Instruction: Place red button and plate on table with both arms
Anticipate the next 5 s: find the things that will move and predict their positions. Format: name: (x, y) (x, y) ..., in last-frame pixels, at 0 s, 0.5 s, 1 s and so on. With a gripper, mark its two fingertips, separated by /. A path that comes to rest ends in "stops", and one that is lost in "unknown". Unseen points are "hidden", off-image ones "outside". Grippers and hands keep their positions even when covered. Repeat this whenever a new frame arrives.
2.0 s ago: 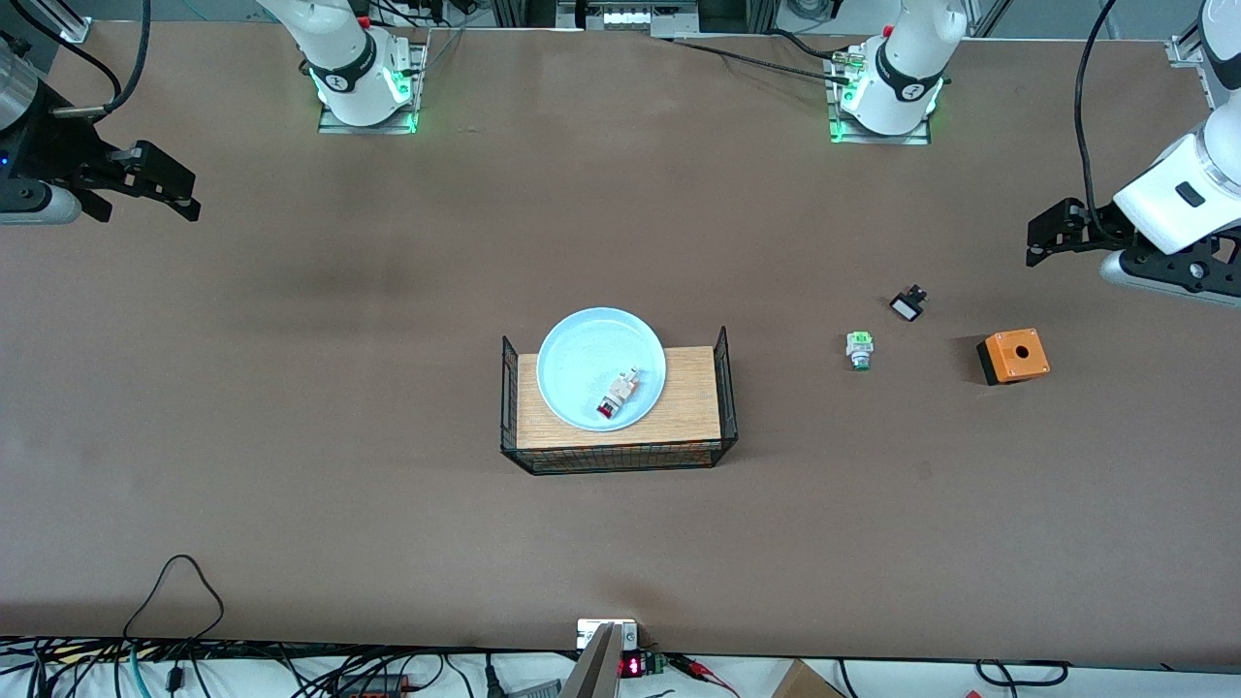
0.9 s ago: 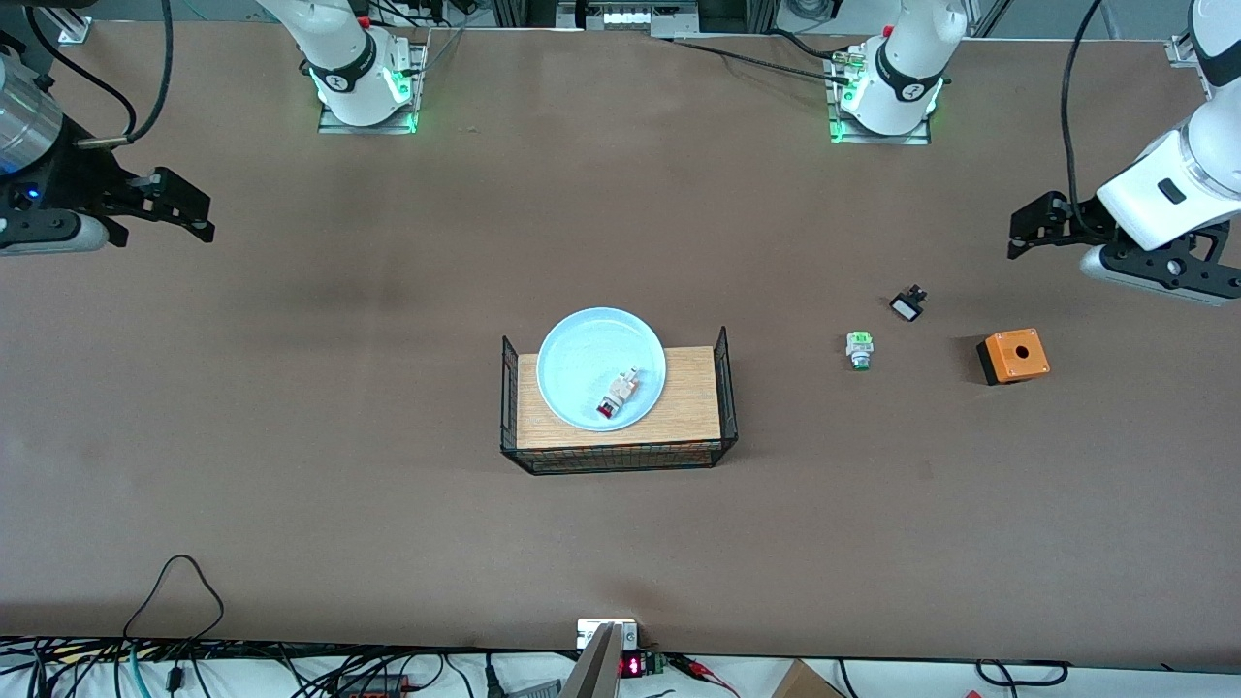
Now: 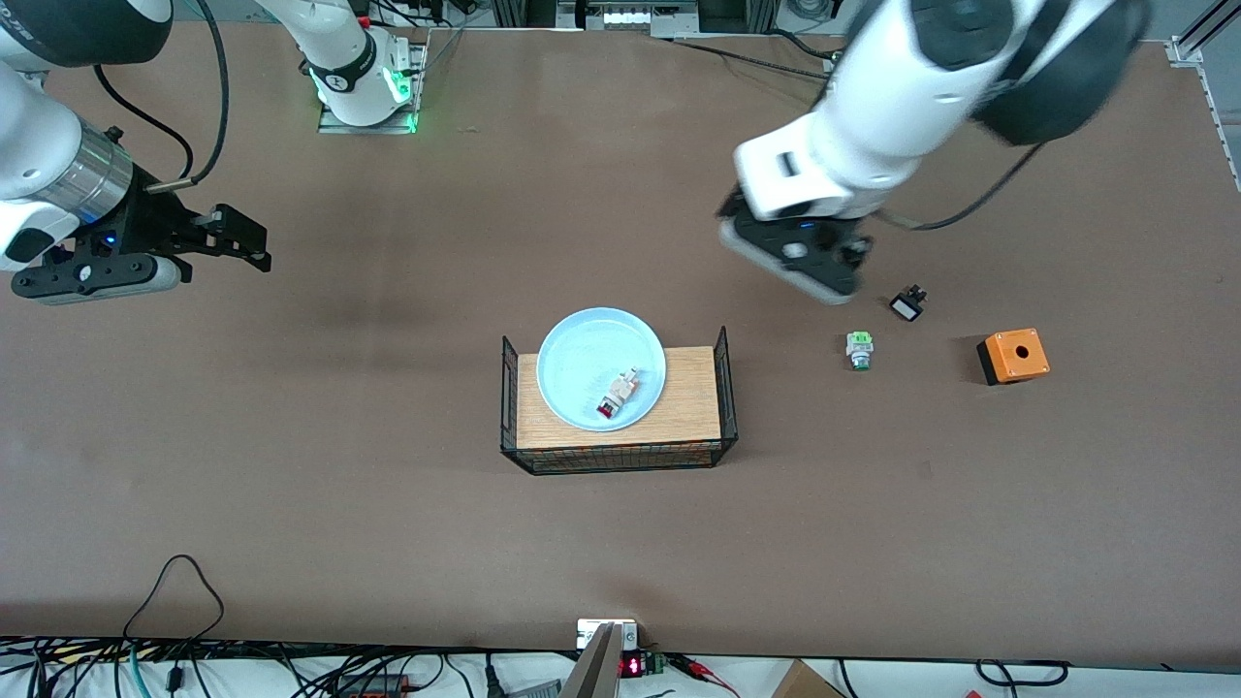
red push button: (619, 394) (619, 394) (619, 394) (619, 394) (619, 392) (628, 368) hidden (886, 372) (919, 402) stops
robot's left gripper: (741, 241)/(808, 278) (633, 304)/(689, 345) (589, 347)/(638, 387) (592, 357)/(636, 397) (608, 372)/(630, 396) (606, 366)/(621, 381) (743, 335)/(765, 347) (872, 350)/(893, 358) (913, 389)/(932, 393) (914, 401)/(936, 405) (914, 377)/(969, 388)
robot's right gripper: (192, 275)/(265, 266) (208, 289)/(278, 279) (211, 294)/(280, 285) (222, 300)/(288, 291) (224, 304)/(289, 294) (208, 302)/(276, 290) (240, 284)/(311, 265) (348, 254)/(419, 222) (434, 263)/(499, 227) (515, 276)/(565, 237) (578, 308)/(610, 267)

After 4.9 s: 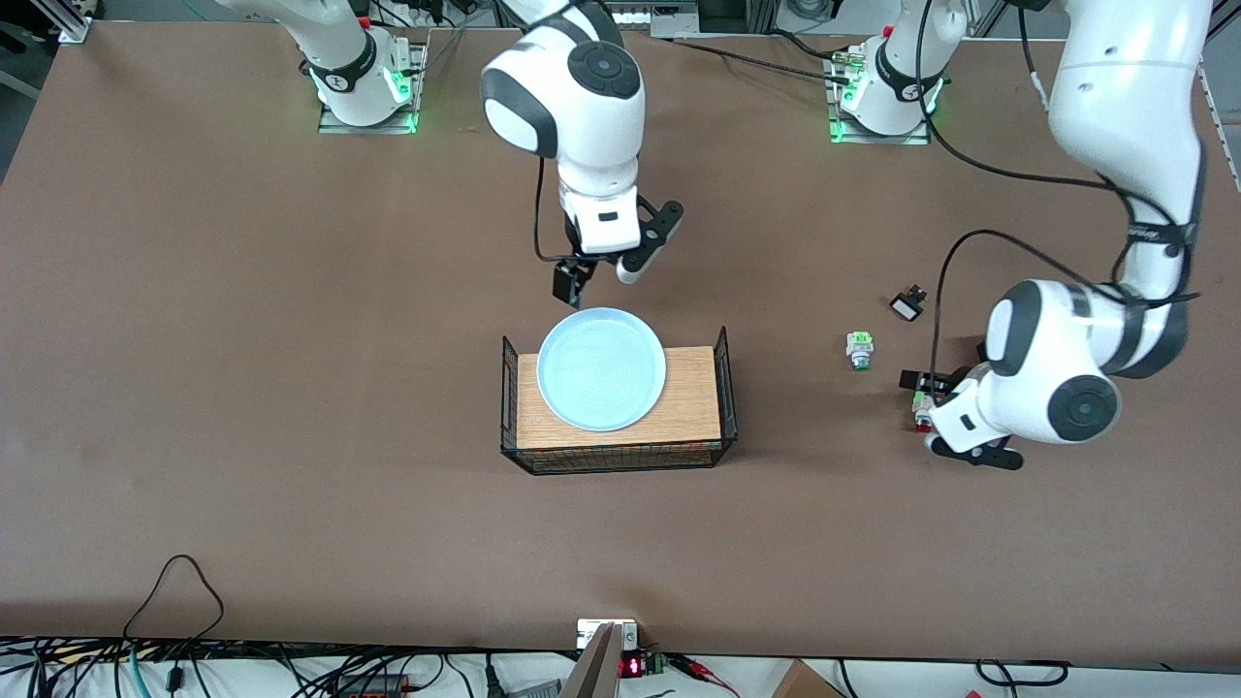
light blue plate: (601, 368) (601, 368) (601, 368) (601, 368) (601, 367) (601, 349) (597, 330) (544, 310) (493, 316) (398, 373) (362, 394)
robot's left gripper: (908, 381)/(962, 391) (960, 363)/(1027, 376) (1035, 384)/(1116, 395) (1036, 360)/(1114, 364) (1029, 269)/(1105, 271) (1023, 280)/(1100, 284) (1012, 266)/(1088, 269) stops
robot's right gripper: (573, 304)/(607, 263) (590, 323)/(615, 281) (600, 329)/(621, 288) (604, 327)/(618, 300) (611, 319)/(617, 305) (614, 307)/(615, 307) (625, 277)/(625, 276) (578, 256)/(579, 255) (532, 263)/(533, 262) (434, 316)/(435, 314) (368, 358)/(369, 357)

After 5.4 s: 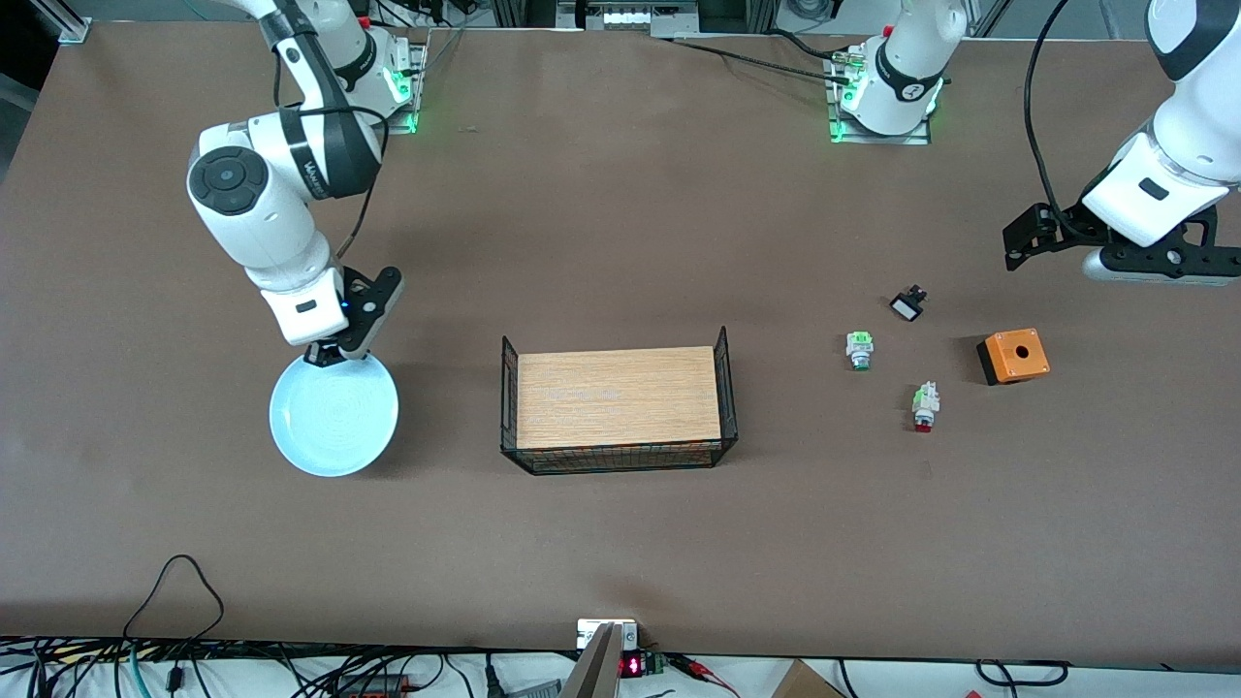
robot's right gripper: (358, 356)/(359, 355) (335, 354)/(336, 353) (342, 356)/(343, 355) (344, 362)/(345, 361) (333, 374)/(345, 353) (275, 398)/(305, 350) (237, 398)/(280, 349) (196, 359)/(259, 320) (152, 291)/(228, 270) (148, 246)/(220, 239) (138, 228)/(212, 224)

